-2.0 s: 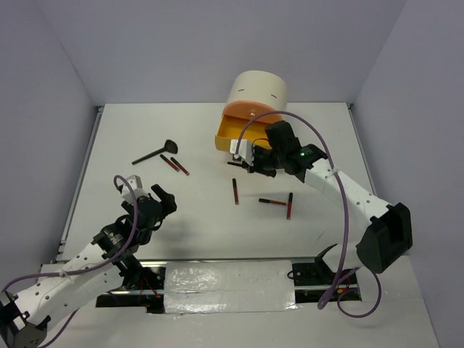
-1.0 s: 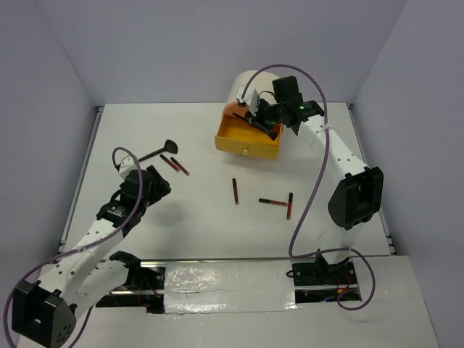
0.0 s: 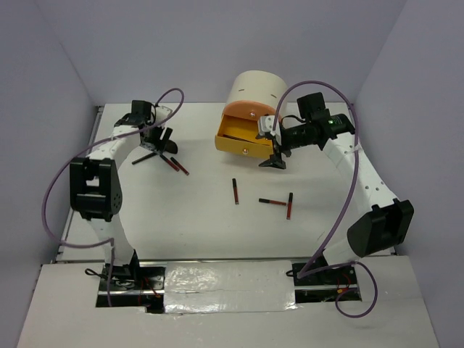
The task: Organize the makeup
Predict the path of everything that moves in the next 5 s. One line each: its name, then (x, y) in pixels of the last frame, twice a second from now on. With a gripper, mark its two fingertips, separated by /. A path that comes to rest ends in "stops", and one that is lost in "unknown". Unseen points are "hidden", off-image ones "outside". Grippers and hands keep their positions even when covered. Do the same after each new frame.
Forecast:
black fan brush: (157, 152) (157, 152) (153, 150) (145, 147) (180, 126) (227, 123) (251, 123) (255, 139) (256, 141) hidden hidden
yellow drawer: (248, 138) (248, 138) (248, 138) (248, 138) (248, 138) (248, 138) (248, 138) (248, 138) (248, 138) (248, 138) (251, 127)
robot's left gripper: (145, 143)/(161, 151) (144, 148)/(155, 156) (146, 154)/(153, 159) (141, 152)/(143, 154) (158, 130)/(161, 132) (222, 130)/(223, 133) (242, 120)/(243, 123) (237, 120)/(242, 134) (217, 118)/(217, 118) (179, 170)/(191, 171) (184, 170)/(198, 169)
robot's right gripper: (259, 165)/(256, 139) (265, 163)/(264, 139) (265, 161)/(265, 137) (267, 164)/(266, 140) (272, 163)/(272, 149) (275, 161)/(277, 151) (276, 164)/(278, 152) (276, 167)/(278, 149) (253, 174)/(252, 168) (250, 163)/(250, 161) (253, 142)/(255, 138)

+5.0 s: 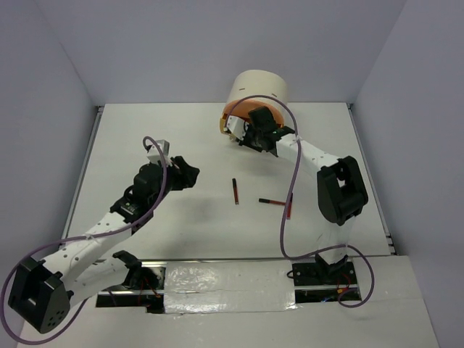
grey-green drawer: (252, 138) (252, 138) (254, 137) (254, 137) (255, 137) (255, 137) (255, 137) (253, 139) (249, 143) (246, 150) (245, 150)
robot's left gripper: (183, 170)/(198, 169) (194, 171)/(207, 169) (213, 163)/(224, 161) (236, 152)/(237, 151) (247, 144)/(251, 140) (250, 142)/(255, 136) (252, 142)/(255, 137) (252, 141)/(254, 137) (245, 153)/(247, 150) (238, 165)/(244, 158) (225, 172)/(234, 165)
robot's right gripper: (253, 143)/(254, 139) (255, 139)/(259, 131) (255, 142)/(260, 132) (269, 128)/(271, 126) (281, 130)/(286, 124) (289, 128)/(294, 123) (289, 130)/(294, 125) (289, 132)/(294, 127) (287, 141)/(292, 136) (276, 180)/(281, 168) (271, 197)/(276, 184)

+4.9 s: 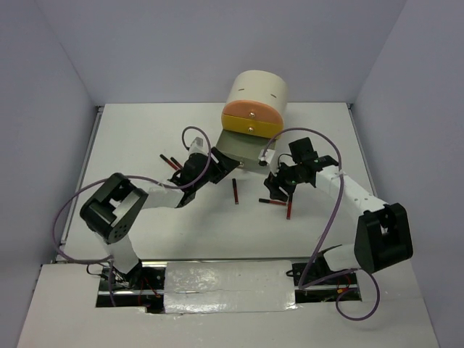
red lip gloss with black cap: (273, 202) (273, 202) (273, 202) (271, 202) (257, 163) (247, 150) stops
robot's left gripper: (230, 169)/(238, 162) (196, 175)/(202, 171) (168, 190)/(179, 183) (155, 199)/(168, 189) (156, 196)/(163, 191) (155, 191)/(164, 184) (156, 181)/(166, 172) (160, 163)/(168, 155) (159, 163)/(166, 156) (158, 163)/(161, 160) (154, 172)/(155, 171)
robot's right gripper: (271, 197)/(276, 184) (269, 204)/(274, 191) (268, 205)/(272, 195) (269, 202)/(269, 200) (249, 162)/(250, 160) (244, 148)/(245, 145) (246, 151)/(251, 140) (256, 156)/(262, 144) (268, 156)/(275, 145) (267, 157)/(274, 146) (266, 164)/(272, 152)

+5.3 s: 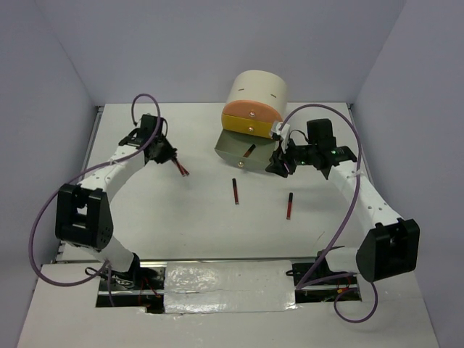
red lip gloss with black cap: (178, 165) (225, 154) (246, 152) stops
red lip gloss with black cap: (289, 206) (289, 206) (289, 206) (289, 206) (289, 206) (289, 206) (289, 206) (287, 207) (266, 168) (251, 140) (243, 155)
robot's left gripper: (173, 157)/(175, 155) (225, 135)/(226, 133) (230, 136)/(236, 127) (222, 135)/(230, 127) (168, 167)/(187, 156) (149, 187)/(167, 174) (149, 188)/(167, 174) (159, 188)/(174, 177) (165, 186)/(179, 177) (166, 188)/(181, 178) (165, 186)/(177, 177)
robot's right gripper: (266, 169)/(269, 160) (268, 175)/(272, 166) (272, 176)/(278, 167) (281, 183)/(290, 175) (287, 202)/(298, 196) (286, 208)/(296, 203) (286, 207)/(292, 203) (284, 207)/(285, 206) (261, 161)/(262, 158) (250, 141)/(251, 138) (247, 150)/(254, 136)

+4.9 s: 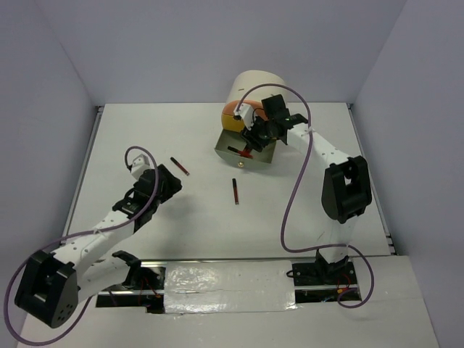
red lip gloss with black cap: (180, 166) (180, 166) (180, 166) (180, 166) (180, 167) (191, 163) (230, 145) (244, 149) (244, 149) hidden hidden
robot's left gripper: (164, 189)/(178, 180) (175, 168)/(184, 161) (176, 168)/(187, 160) (175, 168)/(182, 163) (176, 167)/(178, 165) (189, 160)/(192, 159) (230, 141)/(232, 140) (235, 145)/(246, 137) (200, 148)/(203, 146) (165, 184)/(177, 177) (162, 188)/(174, 179)
robot's right gripper: (248, 147)/(253, 136) (246, 150)/(255, 128) (252, 157)/(262, 136) (254, 156)/(265, 136) (254, 157)/(266, 137) (256, 162)/(268, 143) (261, 158)/(276, 141) (261, 161)/(276, 146) (235, 184)/(251, 170) (229, 194)/(239, 187) (232, 191)/(239, 187)

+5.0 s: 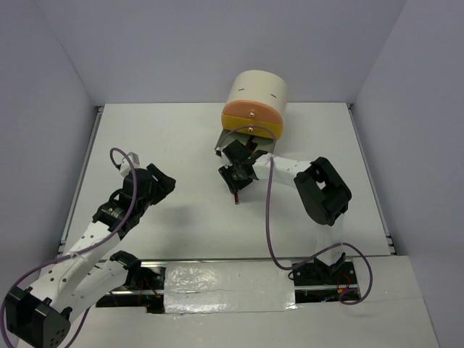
grey-green drawer: (245, 150) (245, 150) (245, 150) (245, 150) (245, 150) (245, 150) (245, 150) (245, 150) (245, 150) (247, 146) (250, 141)
red lip gloss with black cap: (235, 191) (238, 191) (238, 172) (251, 143) (252, 146) (241, 150) (240, 152) hidden hidden hidden hidden
robot's left gripper: (162, 188)/(174, 180) (163, 193)/(174, 185) (165, 201)/(176, 192) stops
robot's right gripper: (232, 191)/(239, 187) (235, 190)/(237, 188) (233, 175)/(235, 173) (247, 141)/(249, 139) (250, 146)/(251, 144) (248, 151)/(252, 144) (239, 157)/(242, 144) (232, 170)/(232, 166) (235, 173)/(236, 169) (242, 168)/(243, 161) (246, 160)/(250, 146)

